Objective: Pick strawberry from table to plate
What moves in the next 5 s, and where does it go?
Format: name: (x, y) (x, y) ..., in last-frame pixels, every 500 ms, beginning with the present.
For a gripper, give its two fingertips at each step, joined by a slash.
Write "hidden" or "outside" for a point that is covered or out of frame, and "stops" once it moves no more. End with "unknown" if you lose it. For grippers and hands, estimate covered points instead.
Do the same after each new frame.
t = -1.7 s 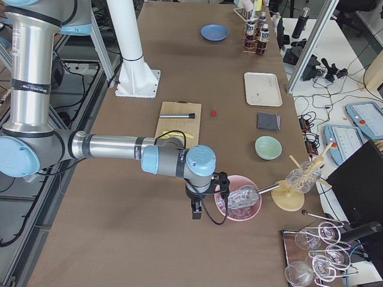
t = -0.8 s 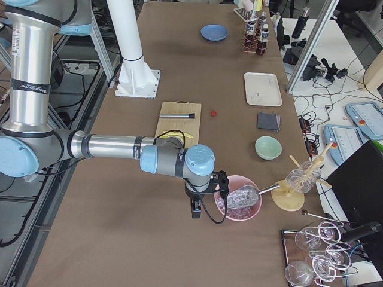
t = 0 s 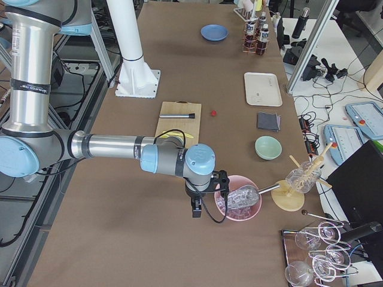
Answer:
robot's left gripper: outside outside outside outside (212, 5)/(210, 10) (217, 16)/(216, 21) (217, 23)/(216, 28) (217, 25)/(216, 29) (216, 26)/(215, 29) (216, 28)/(216, 29) (216, 31)/(216, 32)
robot's right gripper: (194, 190)/(195, 212) (194, 190)/(196, 212) (195, 189)/(196, 212) (196, 187)/(198, 209) (198, 177)/(200, 198) (198, 169)/(202, 189) (198, 168)/(202, 188) (198, 167)/(201, 187) stops

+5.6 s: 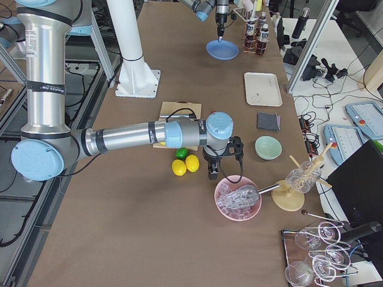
blue plate: (222, 50) (212, 69) (205, 83) stops
robot's left gripper: (219, 44)/(219, 44) (208, 68)/(208, 68) (201, 77)/(201, 77) (201, 77)/(201, 77) (201, 76)/(202, 77) (206, 68)/(208, 71) (213, 59)/(215, 62) (214, 58)/(216, 60) stops
robot's right gripper: (208, 156)/(211, 175) (216, 141)/(218, 159) (218, 130)/(220, 147) (220, 122)/(221, 137) (220, 117)/(221, 132) (219, 109)/(219, 123) (215, 107)/(215, 119) (213, 107)/(213, 118) (214, 109)/(214, 116) (214, 109)/(214, 112) (216, 93)/(215, 97)

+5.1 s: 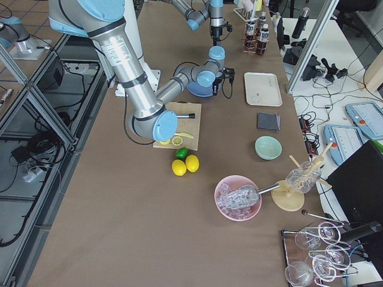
robot's left gripper: (215, 54)/(217, 57) (220, 49)/(221, 51) (220, 47)/(221, 50) (220, 47)/(221, 49) (220, 46)/(221, 49) (226, 35)/(227, 39) (227, 14)/(226, 18) (221, 5)/(219, 9) (219, 1)/(217, 5) outside outside
robot's right gripper: (215, 90)/(215, 94) (206, 82)/(206, 85) (204, 83)/(203, 86) (205, 82)/(204, 87) (211, 79)/(209, 90) (221, 93)/(220, 106) (229, 133)/(231, 150) (225, 185)/(230, 207) (222, 195)/(227, 217) stops

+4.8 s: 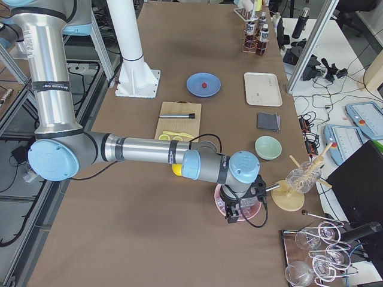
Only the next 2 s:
robot's right gripper: (223, 194)/(227, 217) (220, 195)/(225, 217) (219, 195)/(223, 217) (216, 194)/(220, 216) (215, 194)/(219, 216)

